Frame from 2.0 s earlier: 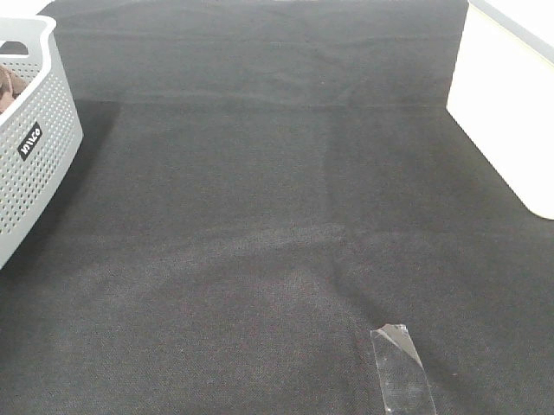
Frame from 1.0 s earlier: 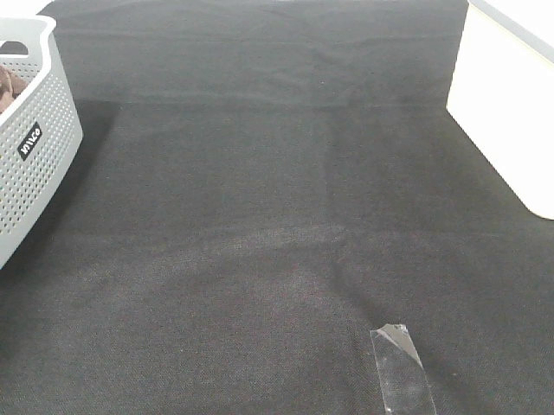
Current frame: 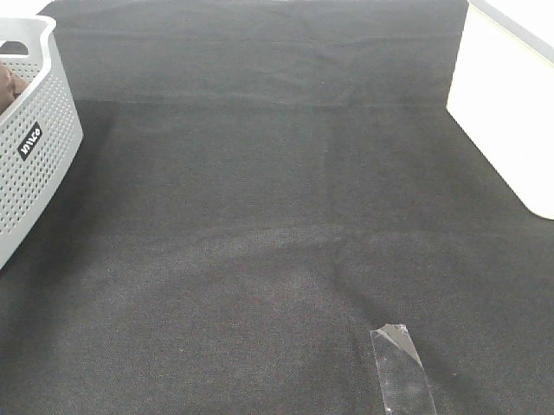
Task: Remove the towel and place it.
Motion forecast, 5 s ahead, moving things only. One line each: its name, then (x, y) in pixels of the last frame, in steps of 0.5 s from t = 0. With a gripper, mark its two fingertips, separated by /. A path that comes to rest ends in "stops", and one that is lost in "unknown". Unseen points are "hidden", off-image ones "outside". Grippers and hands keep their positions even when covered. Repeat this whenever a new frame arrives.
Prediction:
brown towel: (7, 86) (12, 59) (50, 52) (104, 54) (157, 57) (168, 60) (174, 65) (180, 74) (179, 95) (178, 117) (253, 85)
right gripper: outside outside outside outside (269, 99)/(299, 69) (232, 112)/(264, 82) (226, 110)/(241, 95) (230, 107)/(234, 101) outside outside outside

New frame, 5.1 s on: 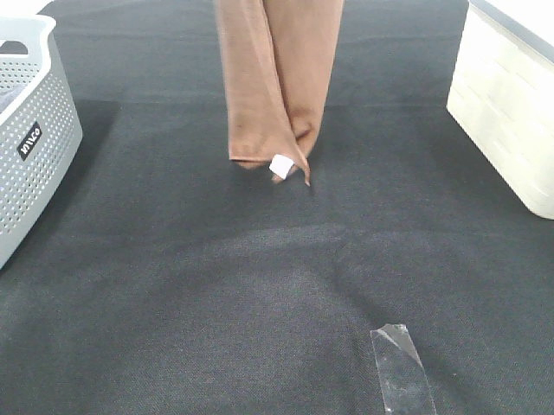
brown towel: (278, 73) (289, 59) (262, 60) (261, 51) (272, 51) (279, 66) (272, 67) (258, 62) (250, 85) (259, 143) (266, 211)
left gripper: outside outside outside outside outside (190, 19)/(199, 17) outside outside (51, 60)/(61, 54) (25, 182)/(34, 172) (19, 271)/(29, 261)
right gripper: outside outside outside outside outside outside outside outside outside (467, 92)/(476, 103) (500, 199)/(508, 210)

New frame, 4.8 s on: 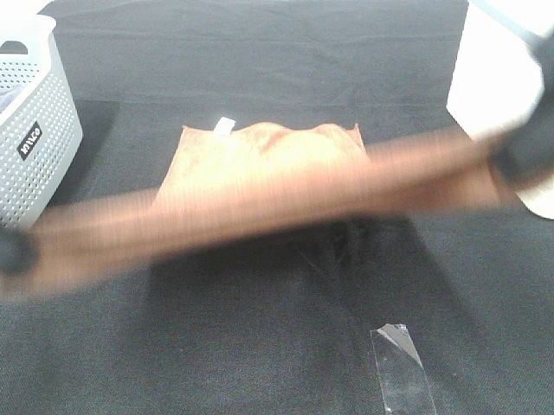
brown towel: (264, 195) (268, 235) (272, 276) (273, 302) (270, 300) stops
left gripper: (19, 271)/(29, 261) outside outside outside outside outside outside outside outside (87, 333)/(133, 358) (75, 224)/(134, 241)
right gripper: (495, 163)/(504, 175) (507, 253)/(515, 263) (519, 344)/(527, 351) (526, 405)/(535, 410) outside outside outside outside outside (421, 332)/(480, 318) (426, 201)/(492, 201)

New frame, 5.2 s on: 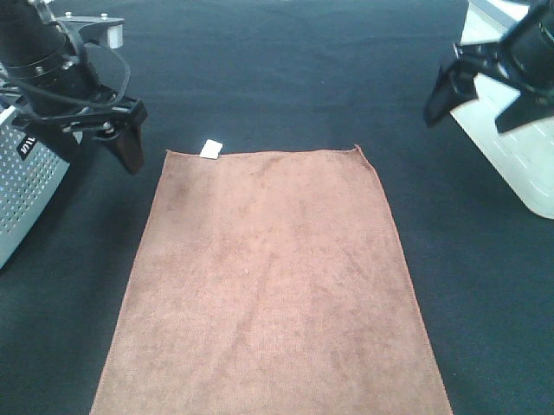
brown towel: (271, 297) (271, 297) (271, 297) (271, 297) (271, 297) (272, 297) (272, 297) (272, 297) (272, 296) (272, 293) (273, 285)
left gripper: (68, 159)/(134, 171) (104, 163)/(160, 169) (128, 171)/(181, 176) (142, 173)/(193, 174) (156, 175)/(206, 172) (174, 172)/(223, 170) (186, 171)/(221, 171) (192, 172)/(206, 174) (191, 173)/(197, 176) (187, 170)/(193, 172) (190, 149)/(196, 151)
right gripper: (428, 123)/(499, 131) (405, 129)/(471, 137) (366, 155)/(422, 156) (354, 155)/(406, 162) (343, 156)/(390, 165) (333, 157)/(377, 162) (339, 160)/(362, 159) (347, 162)/(354, 160) (349, 156)/(355, 154) (353, 144)/(358, 142) (357, 122)/(363, 121)

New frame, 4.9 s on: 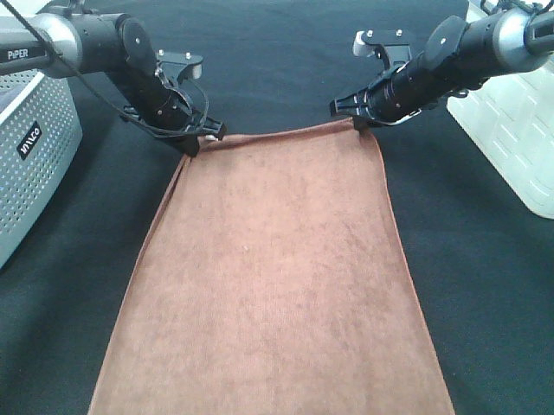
brown towel: (273, 287) (275, 271) (276, 261) (274, 257) (274, 261) (274, 267) (273, 269) (273, 272) stops
left gripper: (189, 154)/(195, 156) (195, 118)/(201, 119) (196, 94)/(202, 94) (196, 85)/(202, 86) (198, 100)/(204, 100) (198, 114)/(205, 114) (199, 122)/(205, 122) (198, 127)/(204, 128) (195, 128)/(202, 129) (185, 106)/(194, 107) (176, 86)/(188, 87)
right gripper: (357, 129)/(363, 127) (361, 84)/(367, 83) (364, 72)/(370, 71) (361, 72)/(367, 72) (359, 80)/(365, 80) (356, 97)/(362, 97) (356, 98)/(362, 98) (355, 105)/(361, 105) (353, 107)/(360, 107) (349, 82)/(358, 82) (345, 60)/(357, 61)

